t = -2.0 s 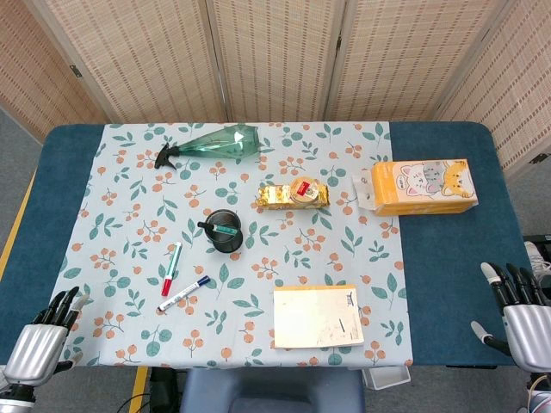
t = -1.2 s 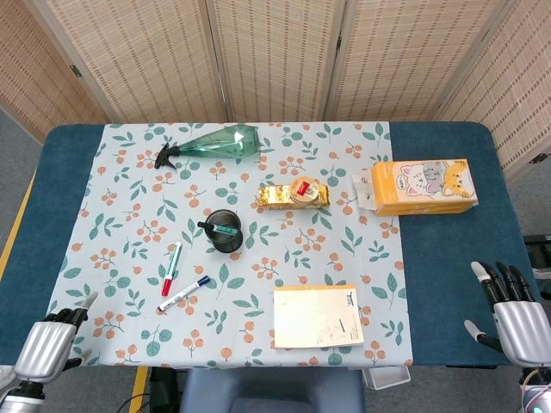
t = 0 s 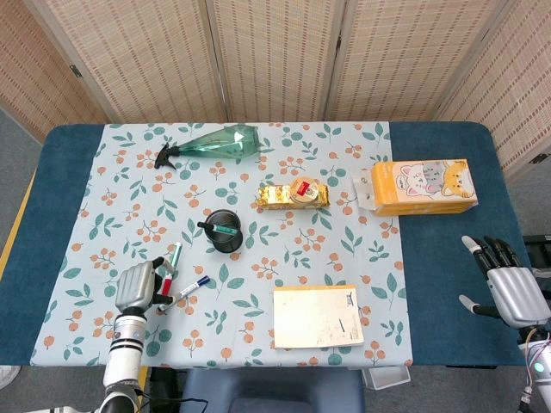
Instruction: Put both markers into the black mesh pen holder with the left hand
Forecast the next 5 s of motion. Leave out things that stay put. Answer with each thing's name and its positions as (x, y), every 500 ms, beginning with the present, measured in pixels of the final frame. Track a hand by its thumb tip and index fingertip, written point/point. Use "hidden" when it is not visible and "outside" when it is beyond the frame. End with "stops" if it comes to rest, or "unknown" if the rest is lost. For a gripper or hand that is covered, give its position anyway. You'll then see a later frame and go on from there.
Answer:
white marker with blue cap: (184, 293) (184, 293) (184, 293) (182, 289) (181, 289) (182, 285) (181, 283) (178, 282) (178, 284) (191, 266) (209, 220)
teal marker with red cap: (172, 269) (172, 269) (172, 269) (172, 269) (172, 269) (170, 269) (168, 268) (167, 268) (163, 267) stops
left robot hand: (180, 296)/(174, 272) (193, 292)/(187, 272) (198, 293)/(194, 281) (194, 289)/(189, 280) (193, 288)/(188, 280) (191, 286)/(186, 277) (188, 285)/(185, 274) (186, 284)/(182, 274) (185, 286)/(181, 275) (198, 271)/(194, 257) (214, 224)/(209, 212)
right robot hand: (461, 297)/(464, 237) (470, 296)/(475, 236) (472, 297)/(479, 236) (474, 298)/(481, 236) (475, 298)/(483, 237) (475, 298)/(482, 237) (475, 299)/(482, 238) (475, 299)/(482, 238) (475, 299)/(483, 239) (475, 299)/(483, 239) (478, 298)/(487, 236)

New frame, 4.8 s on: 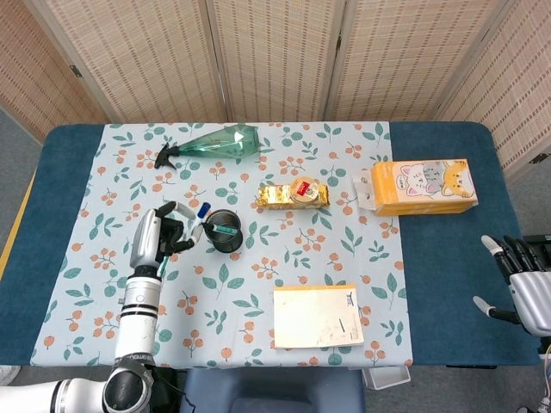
white marker with blue cap: (196, 224) (229, 213) (233, 211) (227, 213) (223, 223) (231, 228) stops
left robot hand: (201, 228)/(195, 217) (234, 218)/(231, 206) (237, 215)/(234, 203) (231, 216)/(227, 205) (229, 225)/(216, 197) (221, 242)/(205, 195) (170, 259)/(158, 224) (152, 265)/(144, 242) (169, 271)/(163, 252) (168, 272)/(163, 255) (168, 272)/(161, 258)
right robot hand: (474, 298)/(483, 237) (483, 298)/(494, 236) (486, 301)/(498, 240) (484, 304)/(495, 243) (479, 305)/(488, 244) (477, 305)/(486, 244) (472, 305)/(479, 244) stops

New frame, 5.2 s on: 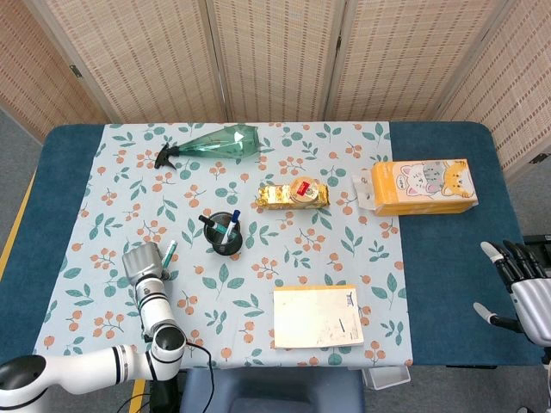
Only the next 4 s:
teal marker with red cap: (163, 267) (163, 267) (166, 267) (177, 239) (195, 204) (244, 216) (241, 216) (232, 217) (228, 221)
left robot hand: (168, 272)/(160, 259) (168, 272)/(160, 260) (170, 272)/(164, 261) (179, 247)/(175, 235) (201, 212)/(193, 198) (248, 224)/(243, 209) (245, 223)/(239, 208) (237, 222)/(230, 208) (235, 228)/(220, 197)
right robot hand: (475, 305)/(482, 244) (477, 304)/(485, 244) (477, 304)/(486, 244) (478, 302)/(486, 242) (478, 302)/(486, 242) (488, 304)/(501, 243) (487, 306)/(500, 245) stops

